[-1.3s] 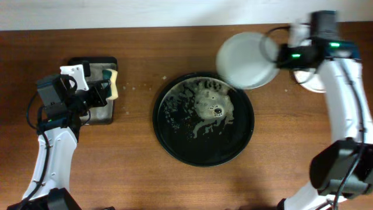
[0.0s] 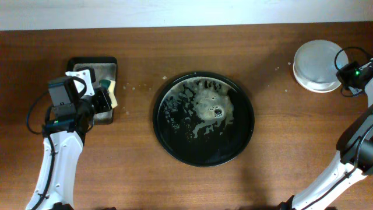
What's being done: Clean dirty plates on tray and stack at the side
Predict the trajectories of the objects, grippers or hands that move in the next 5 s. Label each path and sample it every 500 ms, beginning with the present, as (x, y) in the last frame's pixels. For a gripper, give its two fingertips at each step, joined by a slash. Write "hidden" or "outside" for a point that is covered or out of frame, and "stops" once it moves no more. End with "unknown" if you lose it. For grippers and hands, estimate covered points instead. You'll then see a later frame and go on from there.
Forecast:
pale white plate: (321, 62) (318, 70) hidden hidden (318, 70) hidden (318, 70) stops
green and yellow sponge: (108, 93) (104, 91) hidden hidden (90, 99) stops
robot's left gripper: (107, 92)/(107, 92) (102, 90)/(102, 90) (89, 86)/(89, 86) (80, 90)/(80, 90) (70, 86)/(101, 87) (88, 116)/(124, 125) (92, 125)/(128, 134) (93, 127)/(128, 135) (94, 130)/(129, 138) stops
robot's right gripper: (340, 74)/(343, 78) (338, 58)/(355, 79) (265, 54)/(293, 60) (223, 72)/(252, 67) (227, 76)/(256, 72) (253, 122)/(286, 115) (260, 153)/(293, 144) (261, 154)/(294, 145) (258, 142)/(289, 135) (252, 141)/(281, 134) (252, 141)/(281, 134)

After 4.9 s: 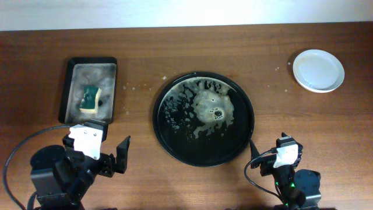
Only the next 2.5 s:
robot's left gripper: (94, 130)/(129, 138) (89, 128)/(126, 136) (107, 131)/(139, 140) stops

